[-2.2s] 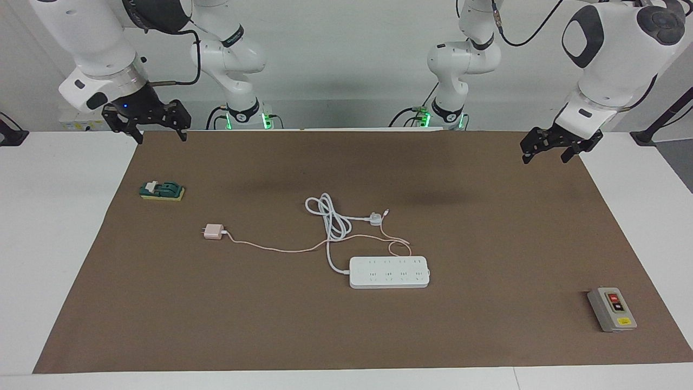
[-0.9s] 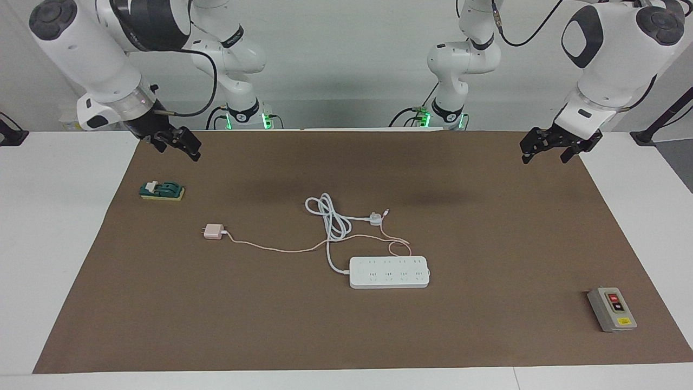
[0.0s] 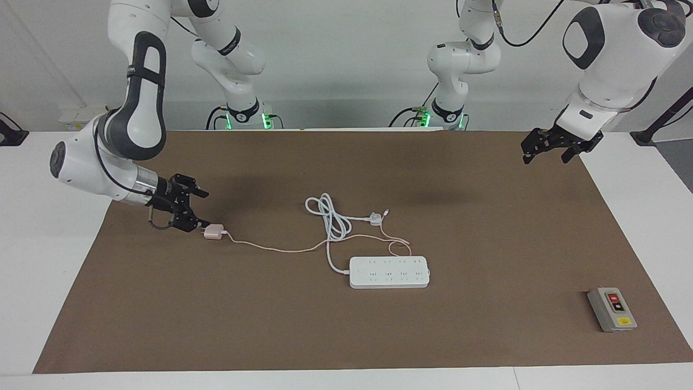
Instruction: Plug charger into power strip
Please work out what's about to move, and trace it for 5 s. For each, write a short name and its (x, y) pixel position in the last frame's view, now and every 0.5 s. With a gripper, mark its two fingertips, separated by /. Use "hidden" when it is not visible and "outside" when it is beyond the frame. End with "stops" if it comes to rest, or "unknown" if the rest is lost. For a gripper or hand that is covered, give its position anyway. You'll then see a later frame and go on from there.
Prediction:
pink charger with cable: (213, 231) (213, 231) (213, 231) (216, 228) (222, 226) (253, 219) (319, 204) (383, 189) (393, 188) stops
robot's left gripper: (528, 160)/(564, 159) (528, 160)/(564, 159) (525, 160)/(560, 159) (499, 165)/(530, 168) (487, 186)/(501, 193) (477, 203)/(482, 219) (448, 204)/(446, 223) (422, 183)/(415, 202) (401, 171)/(394, 191) (398, 171)/(391, 191) (391, 181)/(389, 189)
robot's right gripper: (209, 207)/(210, 234) (209, 212)/(208, 239) (210, 214)/(210, 239) (212, 222)/(211, 237) (218, 222)/(219, 234) (252, 214)/(253, 228) (333, 193)/(336, 208) (375, 183)/(379, 197) (382, 183)/(387, 196) stops

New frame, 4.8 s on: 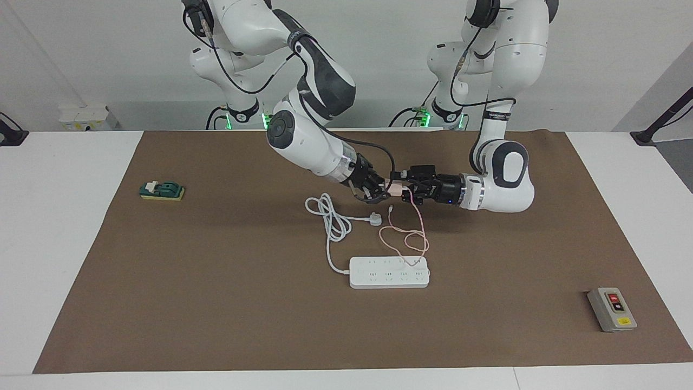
pink charger with cable: (394, 188) (397, 188) (413, 195) (441, 212) (461, 231) (450, 250) (426, 257) (421, 259) (417, 258) stops
robot's left gripper: (393, 175)/(389, 190) (391, 182)/(389, 188) (407, 185)/(407, 192) (439, 201)/(444, 209) (472, 225)/(481, 232) (452, 250)/(460, 259) (424, 255)/(429, 264) (427, 257)/(431, 266) (420, 256)/(424, 264) stops
robot's right gripper: (381, 183)/(387, 197) (382, 183)/(387, 196) (376, 180)/(385, 207) (339, 188)/(344, 219) (265, 185)/(278, 210) (194, 181)/(224, 189) (153, 165)/(193, 164) (149, 149)/(191, 147) (153, 149)/(193, 148) (147, 147)/(186, 148) (147, 145)/(187, 146)

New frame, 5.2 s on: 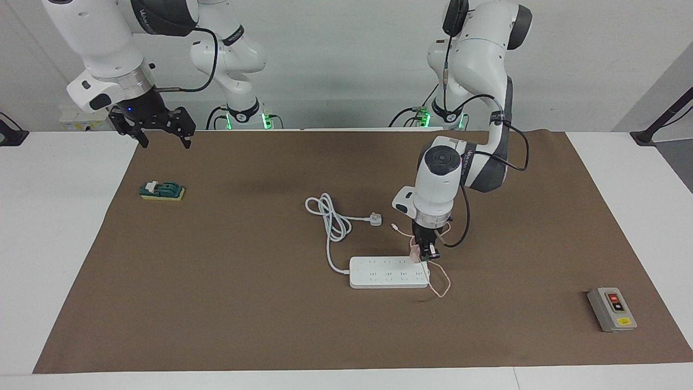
robot's left gripper: (419, 251)/(423, 260) (420, 250)/(423, 259) (420, 249)/(424, 258) (420, 252)/(424, 261) (420, 252)/(424, 261) (420, 253)/(424, 261) (420, 256)/(423, 265) (421, 256)/(422, 266) (421, 256)/(423, 270) (442, 249)/(455, 279) (472, 191)/(499, 218)

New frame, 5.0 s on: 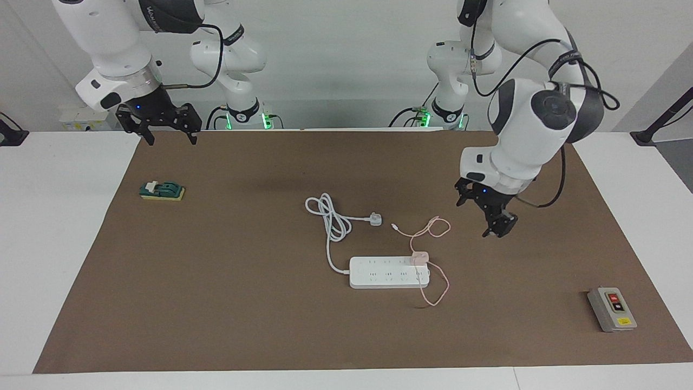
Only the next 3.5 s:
robot's left gripper: (472, 191)/(499, 218) (496, 142)/(533, 154) (516, 134)/(553, 135) (528, 138)/(566, 139) (524, 143)/(561, 143) (523, 143)/(559, 143) stops

